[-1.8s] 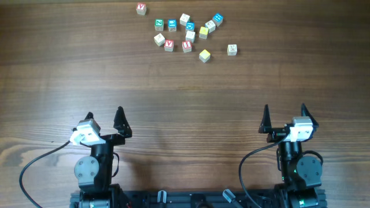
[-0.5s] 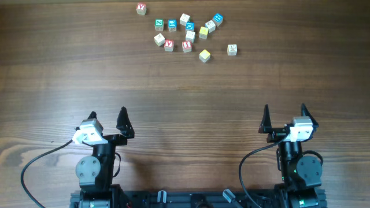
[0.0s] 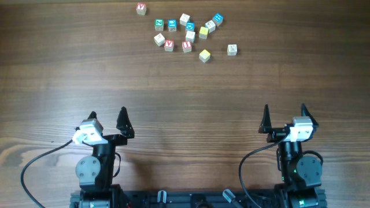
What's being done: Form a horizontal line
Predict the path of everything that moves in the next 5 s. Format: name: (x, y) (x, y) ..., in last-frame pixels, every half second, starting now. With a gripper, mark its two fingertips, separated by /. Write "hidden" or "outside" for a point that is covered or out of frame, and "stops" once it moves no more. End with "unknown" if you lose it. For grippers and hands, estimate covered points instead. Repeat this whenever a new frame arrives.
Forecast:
robot's left gripper: (95, 112)/(123, 108) (95, 112)/(123, 108) (95, 112)/(123, 108) (95, 112)/(123, 108) (88, 106)/(120, 105) (64, 87)/(101, 82) (78, 42)/(111, 30) (108, 19)/(117, 16) (162, 28)/(162, 28) (171, 35)/(173, 35) (162, 46)/(175, 43)

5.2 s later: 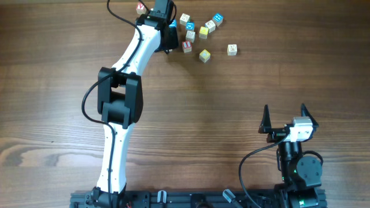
red V letter block: (169, 45) (169, 45) (157, 45) (147, 73) (156, 102) (159, 103) (161, 101) (166, 102) stops
robot's left gripper: (164, 45)/(174, 43) (166, 44)/(172, 43) (153, 42)/(159, 41) (145, 71)/(151, 71) (153, 99)/(160, 99) (156, 101)/(164, 101) (157, 98)/(165, 98) (162, 100)/(170, 100) (161, 100)/(172, 101) (156, 100)/(176, 101) (153, 85)/(180, 87)

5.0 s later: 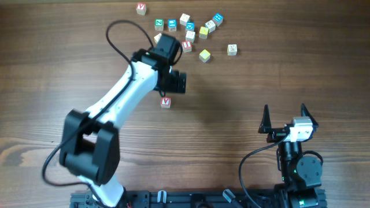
white wooden block: (160, 39) (160, 39) (160, 39) (160, 39) (160, 40) (159, 41) (159, 42) hidden hidden (139, 84) (147, 95)
robot's left gripper: (153, 85)/(180, 87) (148, 9)/(148, 9) (156, 5)/(156, 5) (160, 19)/(160, 19) (149, 34)/(172, 29) (149, 38)/(164, 33) (150, 45)/(161, 41) (150, 46)/(160, 44) (151, 45)/(156, 44) (137, 76)/(143, 75) (146, 99)/(152, 99)

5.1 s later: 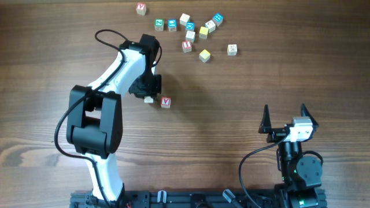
white wooden block: (149, 98) (150, 99) (153, 102) (153, 102) (154, 102) (156, 102) (158, 102) stops
robot's left gripper: (147, 98)/(152, 98) (146, 97)/(154, 97) (149, 99)/(158, 100) (147, 93)/(159, 93) (132, 101)/(143, 99) (141, 103)/(146, 102) (147, 103)/(152, 102) (149, 94)/(152, 94) (160, 94)/(160, 94) (161, 94)/(161, 94) (114, 93)/(120, 89)

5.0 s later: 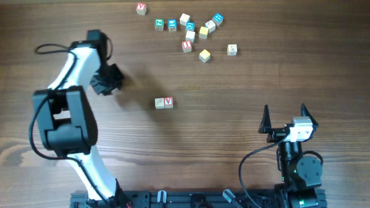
robot's left gripper: (114, 93)/(120, 89) (85, 103)/(106, 86) stops
robot's right gripper: (267, 105)/(300, 104) (267, 105)/(300, 104) (267, 105)/(300, 104) (259, 106)/(292, 100) (244, 41)/(277, 35) (219, 40)/(238, 43) (173, 76)/(199, 72) (147, 100)/(174, 94) (156, 103)/(174, 100) (152, 101)/(178, 100) (166, 60)/(190, 61)

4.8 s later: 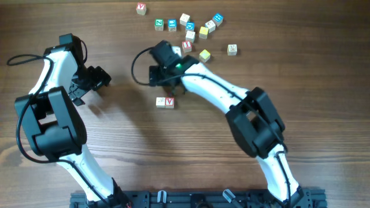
yellow-topped block: (205, 56) (205, 56) (205, 56) (205, 57) hidden hidden (206, 82) (192, 90) (189, 99) stops
robot's right gripper: (154, 78)/(179, 77) (197, 18)/(208, 18) (195, 45)/(214, 46) (194, 59)/(214, 57) (201, 56)/(209, 54) (205, 58)/(211, 56) (205, 76)/(213, 75) (185, 91)/(193, 90) (185, 97)/(193, 97) (182, 99)/(196, 99) (189, 86)/(208, 89)

